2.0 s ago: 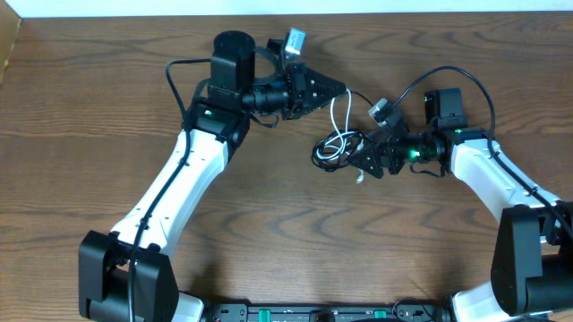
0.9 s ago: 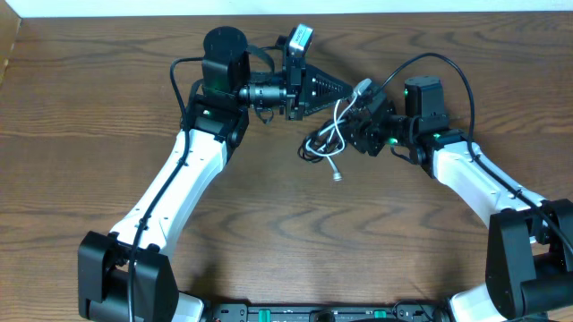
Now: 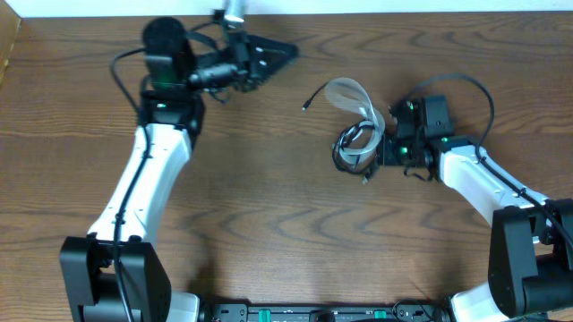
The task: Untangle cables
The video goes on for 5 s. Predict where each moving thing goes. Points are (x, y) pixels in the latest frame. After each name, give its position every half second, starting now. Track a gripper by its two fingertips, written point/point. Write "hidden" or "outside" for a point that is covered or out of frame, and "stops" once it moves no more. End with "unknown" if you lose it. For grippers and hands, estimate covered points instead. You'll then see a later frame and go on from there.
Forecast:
white cable: (361, 128) (368, 143) (369, 148) (369, 148) (369, 148) (368, 149) (364, 151) (362, 152) (365, 157) (363, 158) (355, 163)
black cable: (354, 143) (358, 145) (358, 146) (358, 146) (359, 146) (361, 147) (363, 152) (363, 154) (366, 157) (362, 158) (355, 163)
robot's left gripper: (289, 46)/(289, 45) (267, 72)/(268, 71) (313, 120)/(323, 117) (325, 137)/(336, 133) (337, 150)/(347, 146) (341, 150)/(343, 150) (323, 135)/(325, 135) (308, 122)/(311, 121) (343, 141)/(363, 143) (355, 147)/(357, 148) (355, 133)/(357, 133)
robot's right gripper: (380, 153)/(380, 153) (388, 165)/(388, 165) (381, 165)/(381, 165) (381, 165)/(381, 165) (382, 165)/(382, 165) (383, 168)/(383, 168) (393, 171)/(393, 171) (383, 168)/(393, 170) (394, 150)/(413, 154) (395, 149)/(415, 152) (370, 146)/(387, 146)

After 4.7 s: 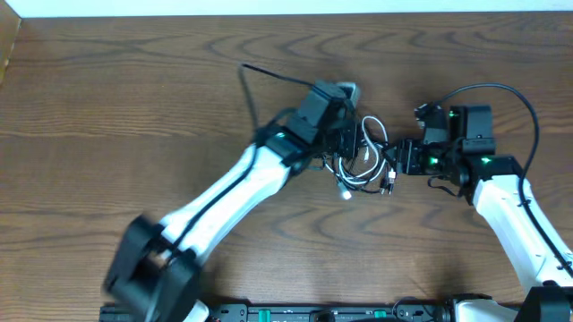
white cable: (363, 159) (349, 165) (337, 168) (323, 165) (306, 161) (300, 156) (301, 156) (296, 157) (290, 160) stops
black cable: (360, 159) (352, 166) (342, 167) (329, 160) (315, 154) (313, 149) (312, 140) (304, 141) (293, 150) (285, 161) (279, 168)
robot's left gripper: (360, 134)/(362, 134) (353, 131)/(355, 131) (337, 116)/(338, 116) (335, 114)/(336, 114) (304, 97)/(305, 96) (314, 91)/(315, 90) (320, 79)/(321, 78) (298, 83)/(299, 82) (265, 161)/(268, 159) (244, 123)/(260, 118) (255, 133)/(267, 129)
robot's right gripper: (382, 150)/(401, 151) (361, 148)/(377, 149) (342, 161)/(357, 155) (332, 169)/(335, 166) (325, 170)/(329, 166) (314, 154)/(320, 145) (310, 147)/(310, 147) (369, 140)/(369, 140) (375, 140)/(375, 140) (376, 140)/(379, 140) (375, 141)/(379, 140)

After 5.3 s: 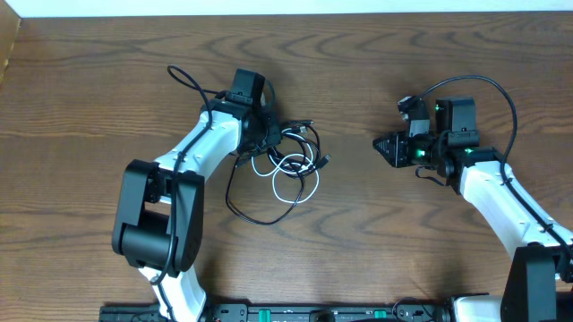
white cable: (287, 164) (290, 163) (302, 161) (321, 160) (330, 164) (331, 162) (331, 160) (333, 153) (341, 132) (348, 150) (377, 168)
black cable: (279, 168) (283, 165) (297, 160) (321, 160) (331, 154) (333, 150) (332, 148) (333, 147) (335, 151) (345, 176) (376, 185)
robot's left gripper: (267, 141)/(276, 137) (274, 143)/(275, 143) (302, 122)/(304, 122) (333, 124)/(334, 124) (344, 117)/(344, 117) (338, 113)/(338, 113) (339, 113)/(339, 113) (342, 114)/(342, 114) (355, 82)/(355, 82) (321, 59)/(321, 58) (316, 91)/(316, 90)
robot's right gripper: (374, 143)/(380, 143) (370, 145)/(378, 144) (357, 123)/(364, 120) (344, 131)/(352, 126) (336, 132)/(347, 129) (357, 124)/(377, 127) (338, 123)/(357, 125) (331, 112)/(348, 121) (336, 142)/(359, 156) (358, 161)/(379, 172) (394, 176)/(439, 184)

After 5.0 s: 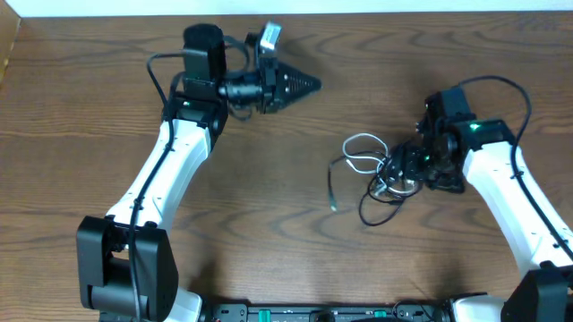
white cable: (378, 167) (367, 184) (343, 197) (342, 193) (343, 190) (341, 183) (337, 175) (323, 163) (316, 161) (317, 161) (326, 160)
black cable: (376, 184) (370, 197) (357, 209) (356, 204) (357, 194) (355, 185) (352, 177) (332, 154) (326, 147) (328, 149) (334, 149)
robot's left gripper: (317, 87)/(318, 87) (295, 116)/(296, 115) (317, 133)/(320, 133) (335, 163)/(343, 165) (335, 167)/(346, 174) (358, 181)/(366, 192) (366, 175)/(366, 176) (337, 132)/(338, 132) (331, 118)/(332, 118) (330, 115)/(331, 114) (334, 103)/(335, 103)
robot's right gripper: (391, 175)/(435, 184) (371, 200)/(408, 185) (351, 197)/(386, 183) (354, 188)/(390, 180) (352, 178)/(384, 173) (350, 178)/(381, 172) (354, 176)/(385, 171) (361, 183)/(388, 177) (347, 135)/(366, 133) (323, 118)/(340, 120) (333, 132)/(333, 132)

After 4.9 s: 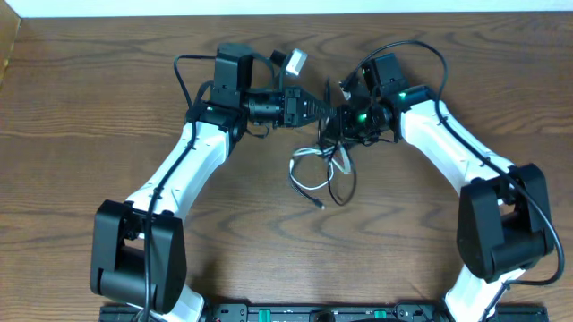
white cable: (321, 162) (360, 144) (378, 148) (387, 155) (392, 156) (394, 157) (394, 157) (394, 157) (392, 153) (389, 149) (383, 150)
black cable: (331, 152) (355, 131) (358, 134) (385, 159) (389, 169) (389, 171) (389, 171) (389, 171) (386, 164) (383, 157) (379, 160)
robot's left gripper: (334, 107)/(334, 107) (278, 70)/(278, 69) (260, 71)/(260, 71) (283, 117)/(289, 114) (322, 130)/(341, 129) (350, 119)/(374, 115) (368, 122)/(387, 111) (375, 125)/(391, 114) (387, 124)/(388, 123) (353, 95)/(354, 94) (332, 93)/(333, 93)
robot's right gripper: (328, 134)/(330, 134) (385, 135)/(385, 135) (392, 137)/(392, 137) (393, 143)/(393, 143) (394, 144)/(394, 144) (392, 143)/(392, 143) (392, 143)/(392, 143) (391, 143)/(391, 143) (393, 143)/(393, 143) (412, 138)/(412, 138) (416, 145)/(417, 145)

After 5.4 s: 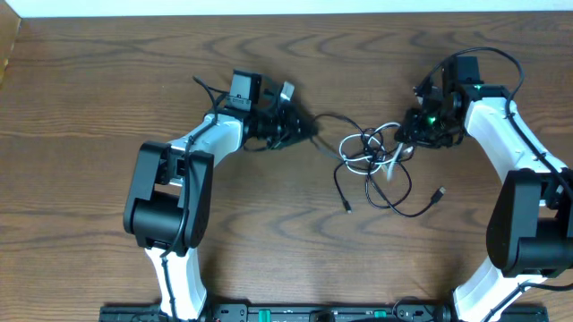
white cable: (375, 153) (336, 146) (283, 136) (275, 143) (286, 150) (297, 139) (319, 126) (376, 127) (426, 122) (424, 148) (428, 152)
black cable: (374, 167) (340, 165) (287, 153) (275, 148) (277, 147) (275, 133) (262, 123) (251, 142) (255, 151) (253, 158) (249, 157)
robot's left gripper: (315, 132)/(316, 131) (292, 119)/(293, 119) (280, 89)/(281, 90) (281, 92)/(283, 93) (283, 90)/(284, 90) (233, 82)/(234, 81) (203, 90)/(204, 90) (202, 97)/(203, 96) (190, 112)/(192, 111) (171, 114)/(172, 113) (191, 117)/(193, 116)
robot's right gripper: (396, 137)/(407, 139) (370, 125)/(386, 126) (320, 103)/(333, 101) (287, 121)/(301, 123) (286, 131)/(290, 132) (349, 137)/(349, 137) (427, 115)/(427, 115) (476, 96)/(476, 96) outside outside (519, 117)/(519, 117)

